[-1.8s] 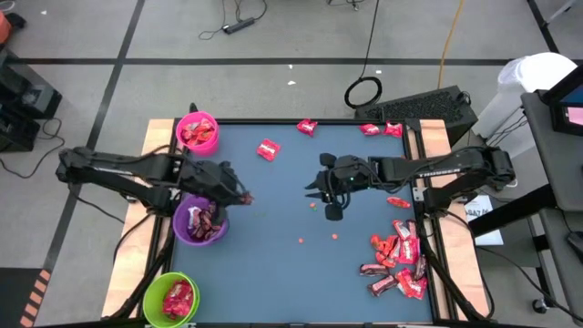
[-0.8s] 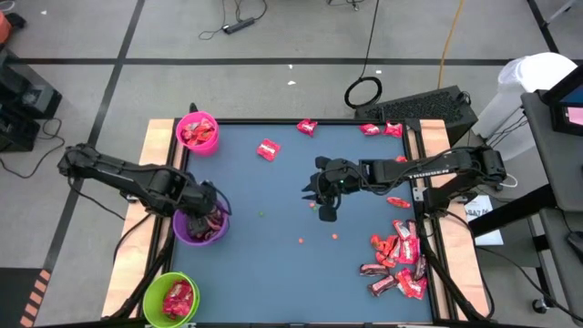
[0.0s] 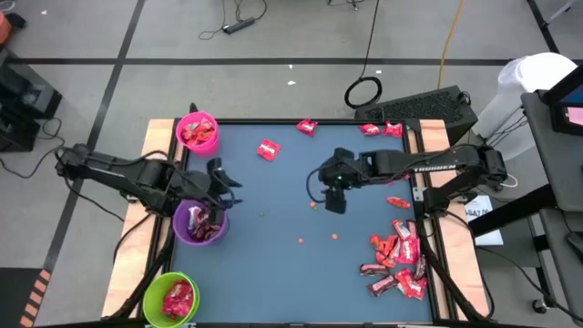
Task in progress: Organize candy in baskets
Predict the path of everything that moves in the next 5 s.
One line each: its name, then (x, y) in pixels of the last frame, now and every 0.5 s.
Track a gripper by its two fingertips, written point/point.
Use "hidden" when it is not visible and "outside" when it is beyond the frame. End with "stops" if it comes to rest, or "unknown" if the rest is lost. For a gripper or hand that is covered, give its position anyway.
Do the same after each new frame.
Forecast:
orange wrapped candy: hidden (405, 169) (405, 169) (405, 169) (405, 169) (404, 171) hidden (325, 159) (298, 173) (286, 189) (282, 189)
robot's left gripper: (241, 187)/(242, 201) (266, 193)/(266, 208) (268, 193)/(269, 207) (267, 194)/(267, 208) (267, 194)/(268, 208) (267, 194)/(268, 208) (268, 193)/(268, 208) (275, 187)/(277, 200) (280, 178)/(284, 189) (284, 183)/(285, 195) (285, 192)/(285, 199)
robot's right gripper: (322, 192)/(325, 177) (360, 188)/(365, 177) (388, 170)/(396, 162) (401, 171)/(411, 165) (403, 172)/(411, 168) (402, 174)/(403, 173) (390, 165)/(390, 165) (352, 162)/(352, 161) (299, 179)/(299, 179) (288, 193)/(288, 192) (286, 192)/(286, 191)

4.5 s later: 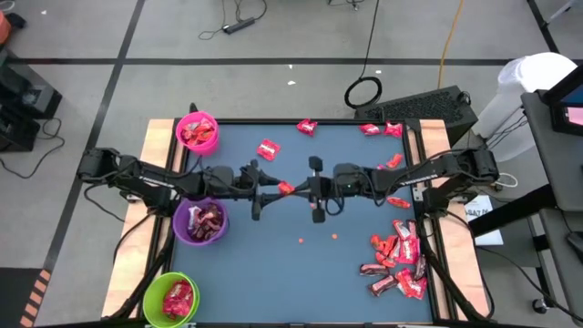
orange wrapped candy: (286, 189) (282, 189) (275, 184) (253, 166) (227, 145) (208, 129) (204, 128) hidden (203, 130) stops
robot's left gripper: (284, 183)/(285, 195) (285, 192)/(285, 199) (280, 192)/(280, 194) (242, 152)/(243, 154) (201, 126)/(203, 127) (193, 130)/(195, 131) (190, 122)/(199, 128) (229, 129)/(236, 139) (254, 151)/(258, 162) (264, 160)/(268, 170) (265, 161)/(268, 172)
robot's right gripper: (288, 193)/(288, 192) (286, 192)/(286, 191) (292, 195)/(292, 189) (300, 198)/(300, 191) (298, 202)/(298, 195) (298, 202)/(298, 195) (298, 202)/(298, 195) (299, 195)/(300, 187) (330, 183)/(335, 170) (366, 161)/(375, 153) (387, 163)/(395, 157)

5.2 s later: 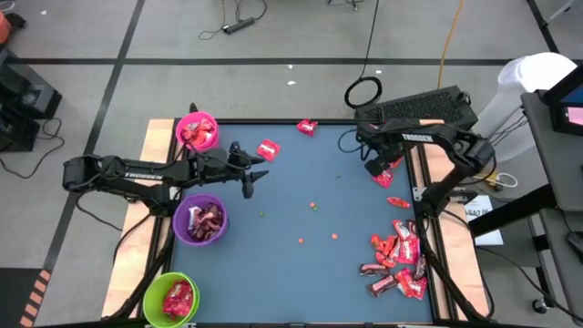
orange wrapped candy: (394, 161) hidden hidden hidden (299, 169) (284, 180) (282, 181) (281, 181) (265, 167) (229, 140) (211, 128)
robot's left gripper: (265, 161)/(268, 172) (265, 161)/(268, 172) (265, 160)/(269, 171) (266, 160)/(269, 170) (274, 167)/(275, 177) (281, 177)/(281, 187) (282, 179)/(281, 189) (282, 182)/(282, 186) (271, 172)/(271, 175) (225, 135)/(227, 138) (189, 120)/(192, 122)
robot's right gripper: (390, 165)/(397, 160) (395, 165)/(396, 165) (377, 160)/(377, 160) (330, 161)/(330, 161) (297, 179)/(297, 179) (285, 187)/(285, 187) (282, 189)/(282, 189) (282, 190)/(282, 188) (298, 197)/(298, 186) (303, 202)/(303, 193) (303, 203)/(302, 193)

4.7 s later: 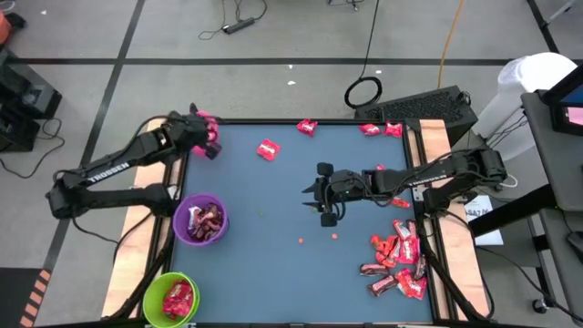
robot's left gripper: (206, 126)/(208, 128) (196, 126)/(199, 128) (191, 125)/(198, 130) (221, 124)/(230, 133) (259, 154)/(262, 166) (271, 171)/(273, 183) (273, 175)/(275, 187) stops
robot's right gripper: (303, 203)/(302, 193) (303, 203)/(302, 193) (303, 203)/(303, 193) (303, 203)/(302, 193) (323, 197)/(326, 181) (368, 201)/(375, 187) (393, 201)/(399, 189) (398, 206)/(403, 198) (404, 202)/(404, 200) (374, 195)/(374, 195) (317, 184)/(317, 183)

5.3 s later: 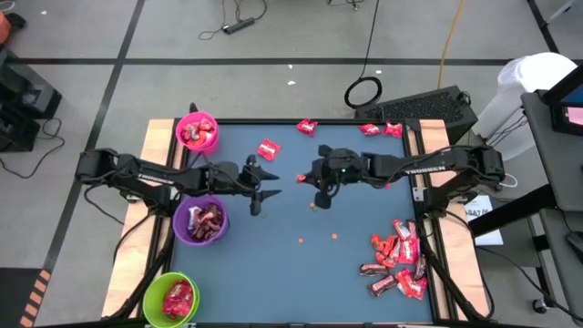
orange wrapped candy: (303, 178) (289, 181) (283, 182) (270, 171) (239, 146) (211, 128) (207, 129) hidden hidden hidden hidden
robot's left gripper: (279, 179)/(281, 192) (284, 178)/(286, 191) (285, 184)/(285, 187) (279, 181)/(279, 183) (238, 142)/(239, 144) (201, 128)/(203, 129) (196, 141)/(197, 142) (194, 141)/(198, 144) (195, 125)/(204, 131) (239, 134)/(244, 143) (269, 163)/(270, 173)
robot's right gripper: (301, 180)/(301, 179) (286, 183)/(286, 183) (283, 184)/(283, 181) (294, 187)/(294, 174) (303, 192)/(304, 179) (304, 192)/(305, 179) (304, 193)/(305, 180) (304, 193)/(305, 180) (306, 193)/(306, 181) (307, 194)/(307, 182) (333, 189)/(338, 173)

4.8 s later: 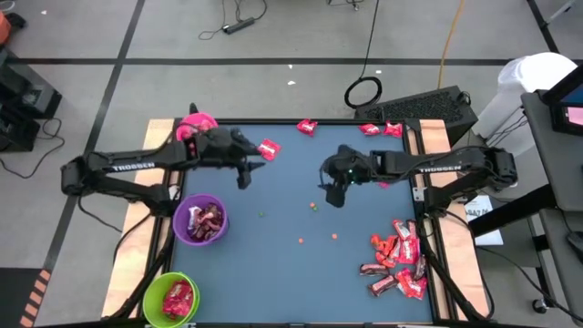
orange wrapped candy: (377, 242) (377, 242) hidden hidden hidden (323, 214) (300, 194) (286, 187) (279, 185) (275, 180) hidden
robot's left gripper: (262, 152)/(264, 162) (272, 176)/(273, 186) (273, 181)/(273, 192) (273, 181)/(273, 192) (273, 180)/(273, 191) (275, 180)/(275, 191) (284, 185)/(285, 195) (285, 183)/(285, 194) (285, 188)/(285, 192) (267, 164)/(269, 169) (216, 118)/(220, 121)
robot's right gripper: (318, 186)/(323, 171) (360, 212)/(367, 198) (379, 247)/(387, 236) (380, 248)/(386, 239) (373, 243)/(374, 242) (320, 215)/(321, 214) (294, 192)/(295, 191) (282, 190)/(282, 189) (280, 195)/(281, 189) (304, 208)/(304, 195) (306, 207)/(306, 195)

